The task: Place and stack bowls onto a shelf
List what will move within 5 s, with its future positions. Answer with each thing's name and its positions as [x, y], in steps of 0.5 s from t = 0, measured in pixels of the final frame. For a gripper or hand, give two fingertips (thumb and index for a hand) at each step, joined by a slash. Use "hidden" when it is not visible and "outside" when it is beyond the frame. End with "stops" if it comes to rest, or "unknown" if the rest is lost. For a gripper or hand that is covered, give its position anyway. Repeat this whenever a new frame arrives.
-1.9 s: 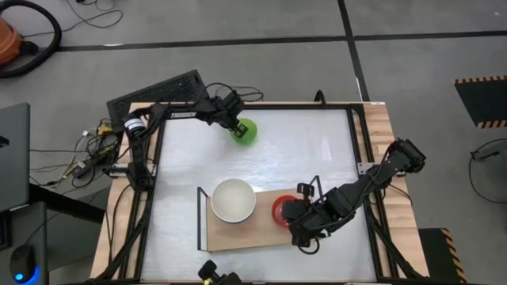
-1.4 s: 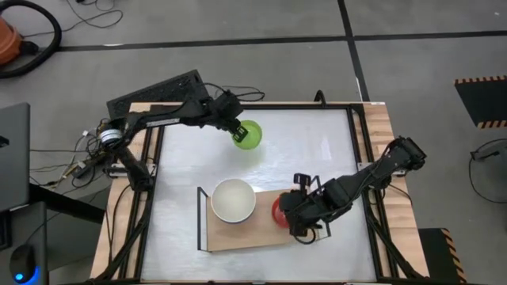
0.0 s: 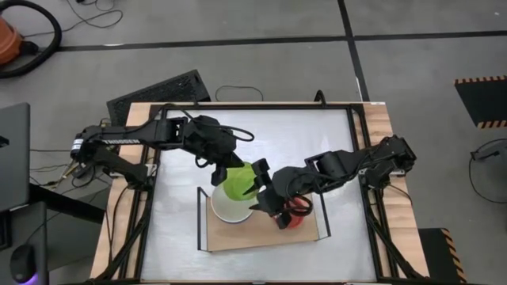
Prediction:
green bowl: [241, 181] [246, 190] [250, 188] [259, 177] [278, 196] [284, 209] [285, 211] stops
robot's left gripper: [244, 164]/[244, 164] [252, 173]/[252, 173] [255, 173]/[255, 173] [251, 165]/[250, 171] [209, 153]/[206, 165] [176, 168]/[168, 181] [180, 179]/[172, 192] [181, 174]/[174, 188] [178, 171]/[170, 184] [151, 143]/[145, 155] [165, 158]/[159, 168]
robot's right gripper: [248, 206]/[243, 192] [258, 207]/[253, 196] [263, 204]/[263, 204] [263, 199]/[263, 198] [281, 210]/[281, 210] [283, 228]/[283, 227] [285, 226]/[285, 226] [285, 228]/[286, 218] [320, 196]/[316, 186] [378, 149]/[372, 138] [375, 157]/[368, 148]

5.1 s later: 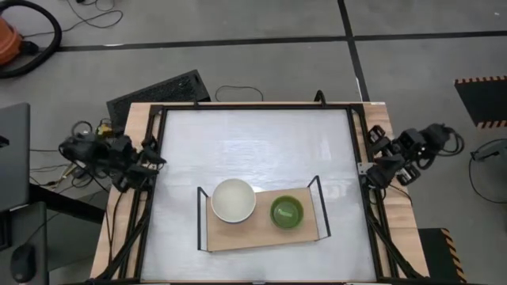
human hand: outside outside outside outside outside outside outside outside [6, 272]/[24, 262] [17, 256]/[34, 245] [16, 252]/[33, 242]
robot's left gripper: [166, 162]/[160, 171] [184, 175]/[178, 184] [194, 180]/[191, 188] stops
robot's right gripper: [373, 160]/[367, 151] [358, 175]/[352, 167] [343, 187]/[338, 179] [337, 191]/[332, 183] [329, 197]/[326, 189] stops

